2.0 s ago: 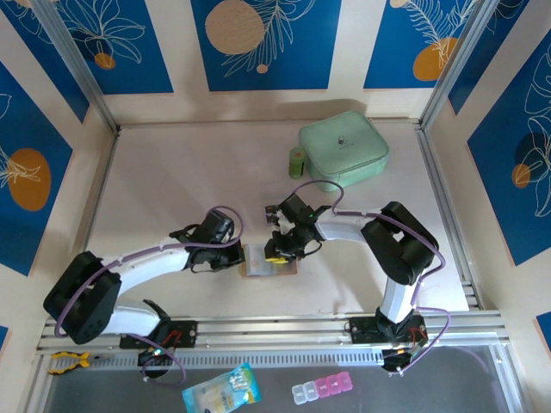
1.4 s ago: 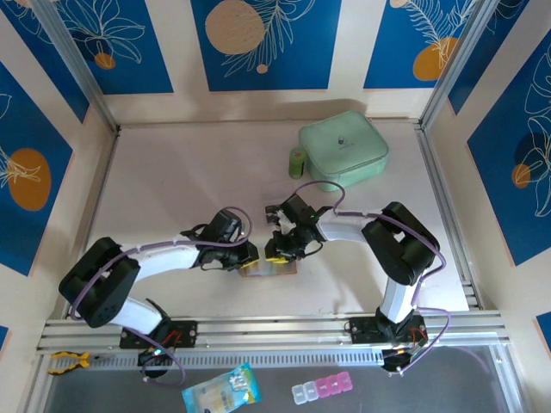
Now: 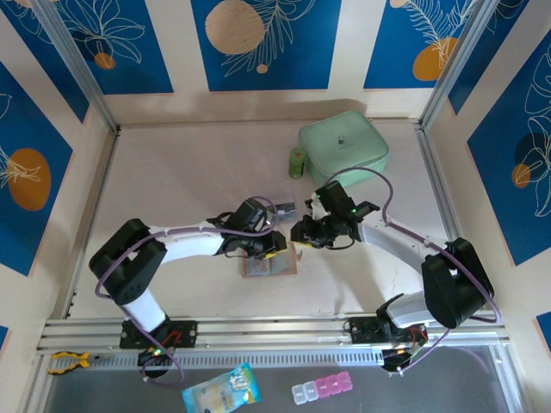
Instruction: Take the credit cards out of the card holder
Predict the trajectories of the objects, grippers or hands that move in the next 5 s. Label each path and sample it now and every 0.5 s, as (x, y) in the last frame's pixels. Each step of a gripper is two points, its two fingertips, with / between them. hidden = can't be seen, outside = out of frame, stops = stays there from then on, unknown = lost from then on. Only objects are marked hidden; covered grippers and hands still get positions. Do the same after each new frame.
robot's left gripper: (280, 252)/(288, 248) (282, 250)/(292, 245) (274, 251)/(283, 247) (250, 251)/(255, 249) (248, 258)/(250, 256) (248, 259)/(249, 258) (247, 259)/(249, 258) (247, 259)/(249, 258) (247, 259)/(249, 258) (247, 259)/(248, 258) (249, 254)/(251, 254)
robot's right gripper: (298, 233)/(304, 235) (298, 234)/(305, 236) (294, 238)/(301, 240) (280, 244)/(285, 245) (272, 246)/(276, 247) (269, 248)/(274, 249) (267, 249)/(272, 250) (266, 250)/(272, 251) (269, 249)/(275, 250) (269, 246)/(274, 247) (271, 244)/(277, 245)

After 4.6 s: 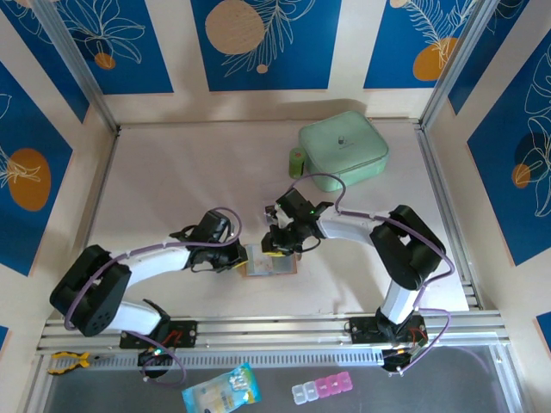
pale pink credit card: (264, 259) (264, 259) (264, 259) (263, 259) (264, 259) (264, 259) (265, 259) (266, 259) (268, 259) (275, 258) (278, 259)
robot's right gripper: (269, 245)/(274, 246) (271, 245)/(277, 246) (272, 245)/(278, 246) (273, 247)/(279, 248) (274, 247)/(279, 248) (272, 249)/(277, 251) (272, 250)/(275, 251) (271, 250)/(273, 251) (275, 249)/(276, 249) (286, 249)/(287, 249) (290, 250)/(291, 250)

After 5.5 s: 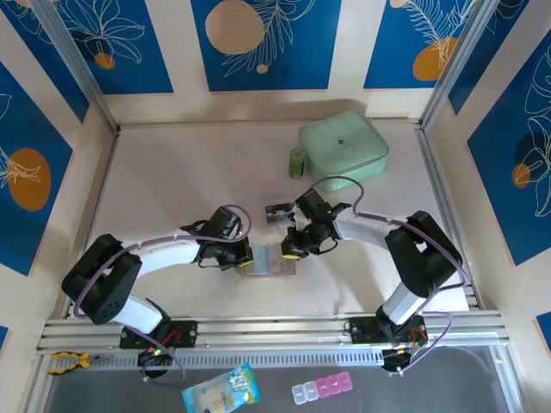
pale pink credit card: (278, 259) (277, 258) (279, 251) (285, 233) (284, 206) (283, 193) (283, 199) stops
robot's left gripper: (253, 259)/(253, 259) (253, 259)/(253, 259) (252, 259)/(253, 259) (251, 253)/(253, 252) (245, 250)/(247, 249) (243, 248)/(245, 247) stops
robot's right gripper: (288, 249)/(290, 249) (286, 249)/(288, 250) (288, 244)/(288, 244) (297, 226)/(297, 226) (297, 194)/(297, 193) (294, 186)/(294, 186) (295, 194)/(295, 194) (294, 193)/(295, 189) (293, 187)/(294, 182) (292, 188)/(294, 181) (289, 181)/(294, 175)

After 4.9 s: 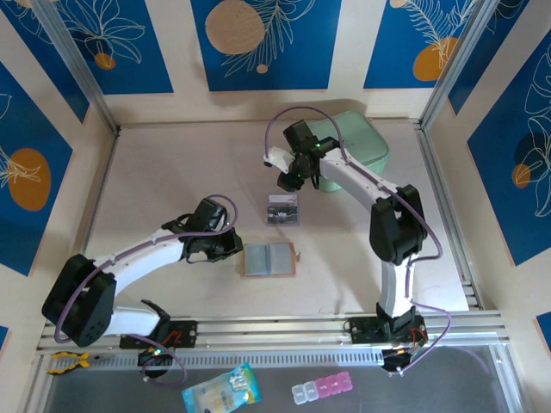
robot's left gripper: (240, 248)/(242, 247) (241, 251)/(243, 250) (243, 254)/(243, 254) (243, 258)/(243, 258) (244, 260)/(244, 260) (243, 261)/(244, 261) (243, 261)/(243, 261) (242, 262)/(242, 262) (241, 262)/(241, 262) (241, 257)/(243, 256) (255, 260)/(260, 258)
robot's right gripper: (291, 179)/(295, 172) (282, 212)/(287, 211) (267, 231)/(274, 232) (264, 234)/(273, 236) (263, 236)/(273, 237) (258, 243)/(268, 246) (257, 250)/(266, 252) (261, 252)/(269, 254) (266, 252)/(274, 254) stops

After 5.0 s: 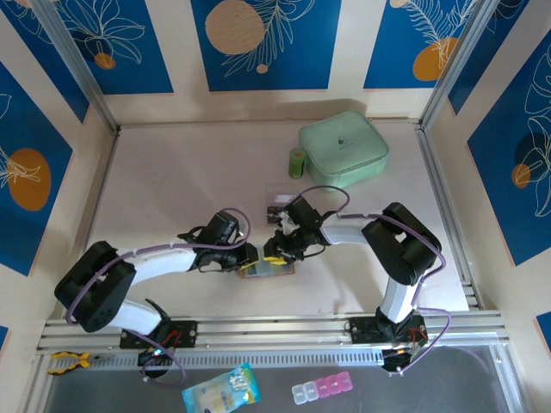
robot's left gripper: (255, 260)/(260, 258) (261, 255)/(265, 253) (269, 250)/(274, 247) (278, 251)/(287, 248) (280, 255)/(289, 252) (277, 251)/(286, 247) (260, 253)/(265, 251) (251, 256)/(251, 256) (247, 260)/(248, 260) stops
robot's right gripper: (268, 251)/(275, 254) (271, 247)/(278, 250) (282, 237)/(289, 240) (292, 233)/(300, 237) (294, 235)/(302, 239) (295, 234)/(303, 239) (284, 239)/(291, 242) (274, 244)/(279, 246) (266, 246)/(272, 248) stops

